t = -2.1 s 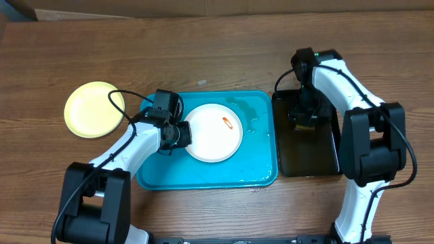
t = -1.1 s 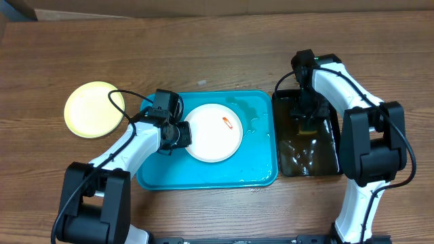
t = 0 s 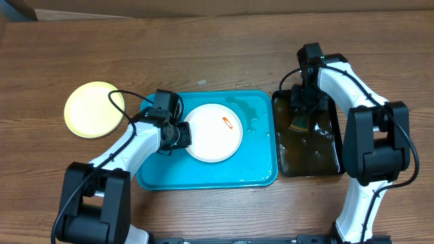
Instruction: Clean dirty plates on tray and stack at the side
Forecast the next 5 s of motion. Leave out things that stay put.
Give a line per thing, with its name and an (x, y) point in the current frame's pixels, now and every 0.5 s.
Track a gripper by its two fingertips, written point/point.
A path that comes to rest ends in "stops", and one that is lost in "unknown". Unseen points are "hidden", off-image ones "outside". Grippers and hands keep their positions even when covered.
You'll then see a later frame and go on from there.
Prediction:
green and yellow sponge: (300, 121) (301, 121) (302, 123) (307, 119) (307, 115) (305, 116) (291, 118) (267, 123) (242, 127) (232, 131) (230, 136)
robot's right gripper: (296, 110)/(310, 112) (298, 115)/(312, 117) (305, 117)/(306, 117) (308, 112)/(308, 112) (310, 109)/(310, 110) (305, 108)/(305, 108) (309, 108)/(309, 108) (277, 107)/(277, 107) (239, 116)/(239, 116) (234, 119)/(234, 119) (233, 128)/(233, 127)

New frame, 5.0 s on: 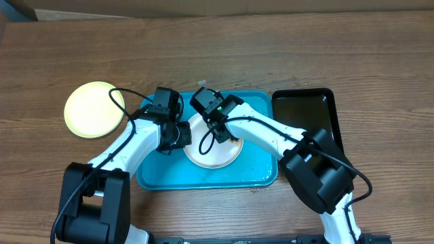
white plate: (213, 139) (213, 140) (212, 140) (212, 140) (212, 140) (212, 140) (211, 134) (210, 127) (224, 91) (284, 91) (291, 93)
green and yellow sponge: (230, 136) (229, 140) (223, 134) (275, 114) (294, 112) (302, 115) stops
robot's left gripper: (182, 141)/(183, 141) (182, 141)/(182, 141) (182, 142)/(183, 142) (179, 142)/(185, 141) (179, 138)/(187, 136) (179, 138)/(187, 137) (180, 142)/(187, 140) (182, 134)/(182, 134) (189, 88)/(189, 88) (255, 77)/(255, 77) (302, 82)/(302, 82)
robot's right gripper: (233, 128)/(233, 127) (227, 136)/(227, 136) (212, 135)/(212, 135) (272, 102)/(272, 102) (301, 115)/(307, 115) (300, 91)/(323, 94) (338, 83)/(363, 94) (360, 80)/(388, 99) (371, 81)/(398, 101) stops

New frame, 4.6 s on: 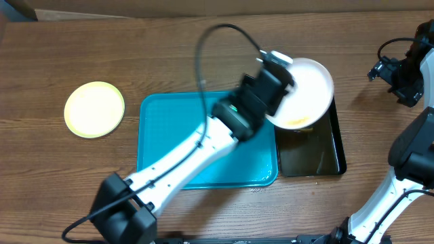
white plate: (298, 94) (289, 93) (279, 93) (269, 92) (140, 89) (90, 99) (92, 108) stops
robot's left gripper: (268, 82)/(268, 82) (308, 79)/(308, 79) (294, 85)/(295, 85) (236, 79)/(236, 79) (90, 94)/(90, 94) (66, 118)/(66, 118) (75, 112)/(87, 97) (105, 85)/(127, 73) stops
robot's right gripper: (371, 81)/(398, 101) (371, 81)/(398, 101) (371, 81)/(398, 101) (372, 78)/(399, 99) (372, 78)/(399, 99) (372, 78)/(399, 99) (372, 78)/(399, 99) (372, 78)/(399, 99) (372, 78)/(398, 98) (359, 46)/(391, 65) (360, 47)/(408, 56)

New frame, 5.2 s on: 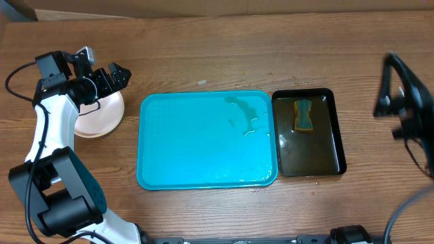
robot's left gripper: (107, 85)/(130, 73) (107, 85)/(130, 73) (107, 85)/(130, 73) (107, 85)/(130, 73) (107, 85)/(130, 73) (107, 85)/(130, 73) (107, 85)/(130, 73) (90, 67)/(125, 59) (70, 121)/(117, 114) (85, 134)/(133, 135) (104, 134)/(144, 133)
robot's right gripper: (393, 62)/outside (361, 126)/(406, 120) (329, 132)/(366, 126) (313, 140)/(347, 135) stops

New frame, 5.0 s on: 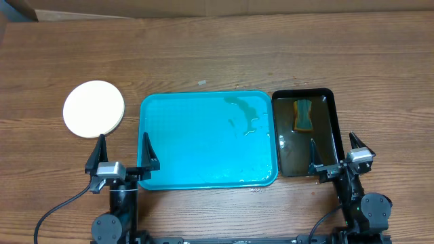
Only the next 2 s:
robot's left gripper: (104, 134)/(144, 133) (113, 145)/(150, 142) stops

